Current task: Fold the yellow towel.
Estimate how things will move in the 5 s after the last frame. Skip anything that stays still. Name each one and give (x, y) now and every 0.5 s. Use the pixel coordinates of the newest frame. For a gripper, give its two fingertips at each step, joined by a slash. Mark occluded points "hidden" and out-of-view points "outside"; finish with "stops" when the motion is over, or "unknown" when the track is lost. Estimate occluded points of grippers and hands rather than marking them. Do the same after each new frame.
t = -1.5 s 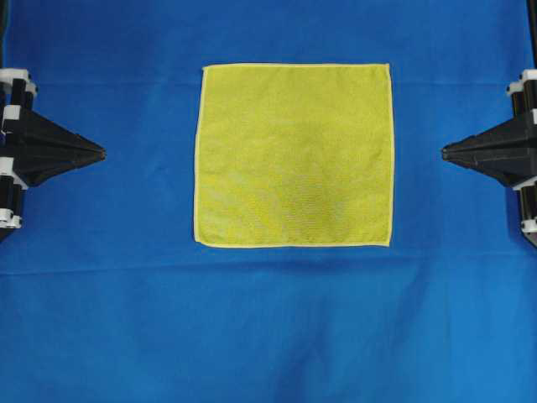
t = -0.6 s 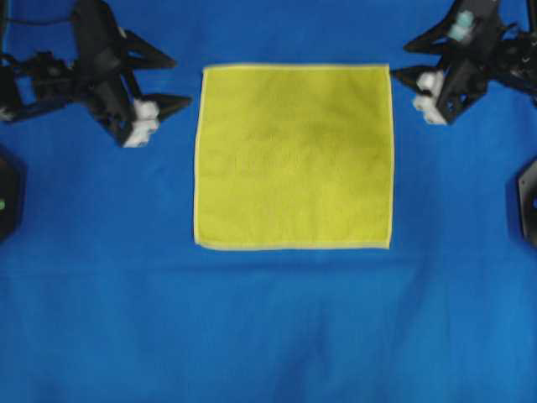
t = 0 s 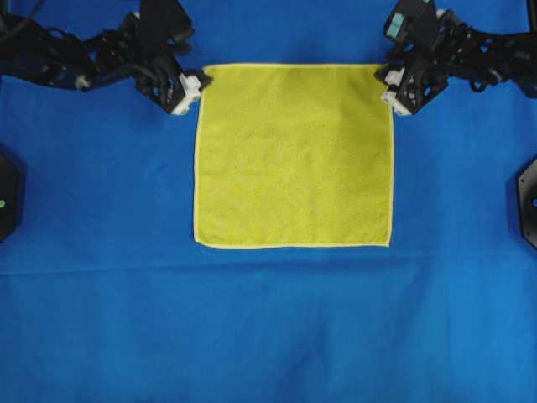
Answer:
yellow towel: (294, 155) (296, 152) (297, 148) (296, 162) (295, 185) (295, 196) (296, 198) (297, 199) (297, 199) (297, 198) (299, 194)
robot's left gripper: (197, 39)/(222, 77) (209, 63)/(214, 70) (213, 50)/(216, 56) (213, 85)/(216, 92) (216, 189)/(216, 197) (207, 223)/(207, 230) (212, 209)/(209, 248) (217, 176)/(216, 216) (212, 142)/(217, 177) (211, 142)/(216, 168) (212, 152)/(213, 159)
robot's right gripper: (370, 81)/(392, 47) (376, 72)/(385, 59) (383, 62)/(392, 49) (383, 83)/(391, 69) (386, 182)/(390, 167) (389, 209)/(392, 193) (386, 227)/(391, 198) (379, 201)/(390, 156) (377, 170)/(394, 131) (378, 167)/(392, 135) (381, 160)/(386, 147)

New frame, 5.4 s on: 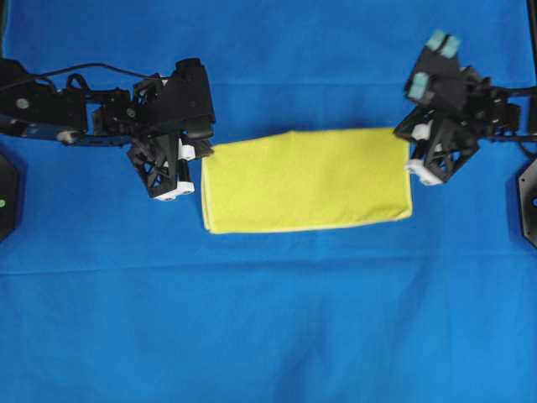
yellow towel: (307, 181) (330, 140) (339, 133) (330, 132) (351, 134) (381, 143) (346, 154) (318, 157) (311, 159) (305, 160) (305, 160)
robot's left gripper: (220, 143)/(222, 150) (229, 152)/(229, 160) (256, 208)/(255, 217) (323, 255)/(320, 265) (352, 260)/(350, 269) (399, 270)/(398, 279) (317, 262)/(316, 270) (290, 260)/(289, 268) (295, 234)/(288, 283) (259, 222)/(250, 274) (189, 130)/(188, 187)
robot's right gripper: (390, 139)/(397, 125) (419, 110)/(427, 94) (403, 58)/(413, 44) (337, 13)/outside (348, 15)/(359, 1) (401, 31)/(412, 18) (318, 44)/(326, 31) (297, 50)/(306, 37) (289, 69)/(311, 26) (309, 63)/(331, 19) (380, 97)/(398, 49)

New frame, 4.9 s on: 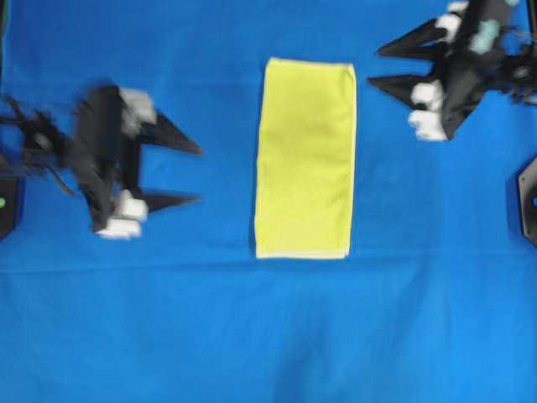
yellow towel: (305, 160) (305, 160) (305, 160) (305, 160) (305, 160) (305, 157) (308, 154) (311, 150) (311, 169) (311, 181) (311, 189)
robot's left gripper: (210, 150)/(206, 206) (151, 116)/(152, 170) (179, 100)/(185, 152) (254, 52)/(269, 95) (268, 41)/(287, 76) (273, 50)/(284, 70) (281, 62)/(283, 68) (285, 50)/(288, 56) (283, 93)/(284, 100) (271, 201)/(271, 208) (276, 222)/(275, 229)
robot's right gripper: (361, 89)/(380, 41) (410, 114)/(426, 68) (402, 91)/(423, 48) (354, 71)/(378, 33) (336, 86)/(358, 51) (338, 85)/(351, 65) (343, 79)/(352, 66) (347, 63)/(357, 50) (347, 103)/(355, 89) (343, 190)/(347, 174) (348, 215)/(351, 198)

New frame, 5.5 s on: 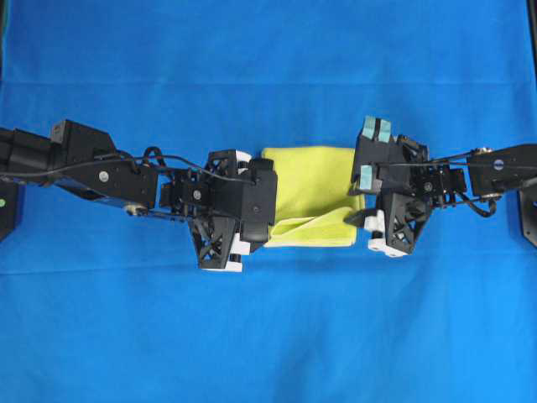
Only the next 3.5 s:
robot's left gripper: (281, 206)/(278, 244) (267, 212)/(262, 248) (198, 189)/(191, 231) (112, 148)/(108, 190) (87, 143)/(86, 182) stops
robot's right gripper: (342, 231)/(349, 186) (343, 246)/(346, 196) (398, 202)/(397, 144) (453, 166)/(458, 111) (450, 169)/(457, 118) stops

